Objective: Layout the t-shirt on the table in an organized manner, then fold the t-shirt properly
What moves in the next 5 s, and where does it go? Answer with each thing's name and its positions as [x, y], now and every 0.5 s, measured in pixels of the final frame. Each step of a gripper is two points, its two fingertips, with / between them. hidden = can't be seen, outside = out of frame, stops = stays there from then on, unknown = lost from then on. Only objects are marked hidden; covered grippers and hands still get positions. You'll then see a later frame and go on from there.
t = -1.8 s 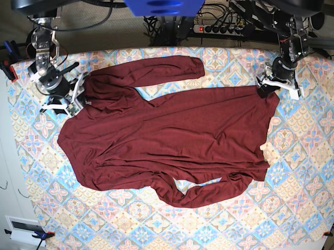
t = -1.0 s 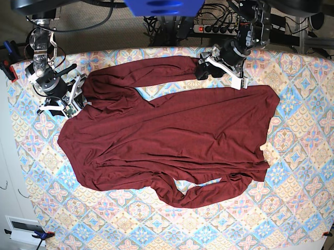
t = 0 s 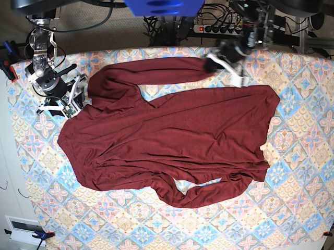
dark red long-sleeved shirt: [166, 132] [168, 133] [169, 133] [168, 134] [166, 134] [163, 135] [162, 138] stops
robot's left gripper: [200, 61]/[200, 62] [257, 88]/[256, 88] [262, 90]/[261, 90] [262, 90]/[261, 90] [262, 91]/[262, 91] [264, 90]/[264, 91] [277, 111]/[276, 111] [274, 109]/[273, 110] [261, 98]/[252, 103] [264, 84]/[253, 90] [256, 91]/[246, 98]
robot's right gripper: [77, 104]/[68, 111] [80, 103]/[70, 109] [68, 122]/[58, 123] [75, 121]/[66, 121] [69, 119]/[69, 119] [49, 99]/[49, 99] [48, 99]/[48, 99] [49, 99]/[48, 99] [49, 97]/[49, 97] [49, 101]/[49, 101] [53, 102]/[53, 102]

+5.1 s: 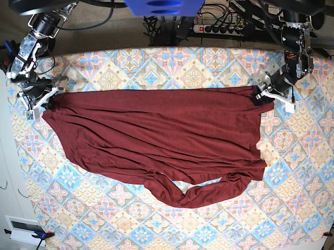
dark red long-sleeved shirt: [161, 140] [161, 139] [164, 130] [166, 122] [168, 128] [171, 134] [172, 140] [172, 145] [171, 147] [169, 146] [168, 146]
robot's left gripper: [254, 91]/[245, 97] [253, 86]/[253, 86] [264, 71]/[263, 71] [275, 72]/[275, 73] [268, 95]/[267, 95] [269, 103]/[268, 104] [273, 123]/[272, 123] [272, 138]/[272, 139] [270, 135]/[269, 136] [260, 124]/[256, 126] [278, 112]/[269, 119]
robot's right gripper: [53, 103]/[53, 103] [52, 104]/[51, 104] [55, 85]/[54, 85] [48, 78]/[48, 78] [46, 98]/[46, 98] [46, 105]/[45, 105] [45, 107]/[45, 107] [41, 124]/[41, 124] [46, 114]/[46, 114] [51, 99]/[47, 99] [54, 97]/[44, 97]

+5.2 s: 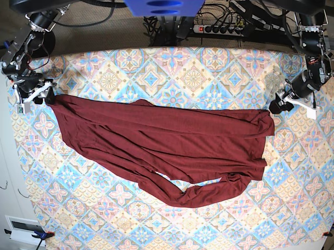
dark red long-sleeved shirt: [168, 146] [168, 146] [168, 146] [168, 146] [169, 145] [169, 144] [169, 144] [170, 143] [171, 141] [171, 126] [172, 111]
robot's left gripper: [277, 101]/[268, 107] [257, 104]/[250, 112] [243, 120]/[237, 129] [240, 119]/[240, 120] [245, 117]/[245, 118] [245, 116]/[245, 117] [245, 116]/[245, 116] [244, 115]/[244, 116] [241, 106]/[241, 106] [251, 88]/[250, 89] [254, 67]/[253, 68]
robot's right gripper: [54, 97]/[44, 97] [61, 99]/[51, 99] [61, 98]/[51, 98] [64, 89]/[54, 89] [71, 93]/[53, 93] [73, 101]/[58, 98] [84, 108]/[68, 107] [85, 105]/[73, 105] [77, 99]/[76, 99] [76, 83]/[75, 83] [70, 68]/[68, 68]

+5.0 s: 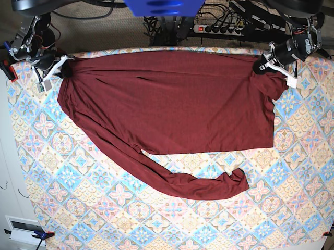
dark red long-sleeved shirt: [172, 111] [171, 111] [166, 111] [166, 111] [165, 110] [165, 110] [165, 110] [164, 110] [163, 110] [162, 110] [160, 110]
robot's left gripper: [254, 67]/[253, 68] [259, 59]/[251, 63] [281, 63]/[271, 72] [288, 95]/[279, 104] [281, 129]/[271, 139] [267, 135]/[254, 146] [240, 136]/[239, 136] [239, 134]/[239, 134] [246, 132]/[246, 133] [248, 140]/[247, 141] [253, 140]/[252, 140]
robot's right gripper: [70, 68]/[68, 68] [71, 68]/[66, 69] [65, 67]/[55, 68] [66, 70]/[51, 73] [59, 93]/[43, 96] [58, 98]/[42, 101] [57, 108]/[40, 111] [71, 124]/[54, 129] [84, 120]/[70, 125] [75, 127]/[75, 127] [67, 126]/[67, 126]

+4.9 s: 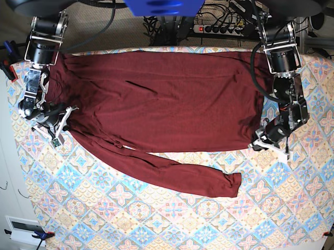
dark red long-sleeved shirt: [160, 111] [158, 105] [156, 98] [154, 93] stops
robot's left gripper: [250, 142]/[249, 142] [257, 128]/[256, 128] [271, 114]/[270, 114] [276, 100]/[275, 100] [270, 90]/[270, 90] [273, 87]/[261, 90] [268, 137]/[256, 145] [224, 158]/[212, 167] [217, 151]/[205, 160] [228, 151]/[215, 158] [231, 144]/[217, 151]
robot's right gripper: [67, 124]/[66, 124] [66, 122]/[65, 122] [63, 109]/[62, 109] [53, 94]/[53, 94] [54, 83]/[54, 83] [55, 78]/[45, 83] [56, 94]/[45, 99] [67, 98]/[56, 103] [97, 133]/[87, 141] [119, 136]/[110, 143] [127, 134]/[118, 140]

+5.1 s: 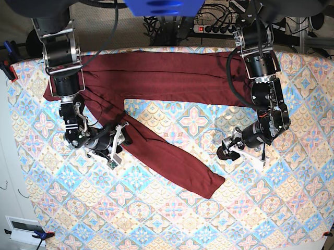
dark red long-sleeved shirt: [153, 92] [156, 91] [159, 85] [160, 84] [160, 84] [160, 84] [160, 84] [161, 83] [161, 80] [161, 78] [160, 78]
robot's left gripper: [231, 144]/[217, 151] [233, 143]/[220, 150] [233, 141]/[220, 148] [233, 139]/[219, 145] [215, 136]/[200, 140] [193, 135]/[178, 140] [179, 138]/[163, 141] [175, 131]/[174, 131] [226, 124]/[225, 124] [253, 98]/[253, 98] [252, 78]/[251, 78]
robot's right gripper: [128, 134]/[120, 140] [132, 128]/[132, 129] [143, 80]/[142, 81] [152, 63]/[151, 63] [147, 54]/[139, 73] [146, 61]/[136, 79] [136, 78]/[123, 94] [117, 94]/[102, 108] stops

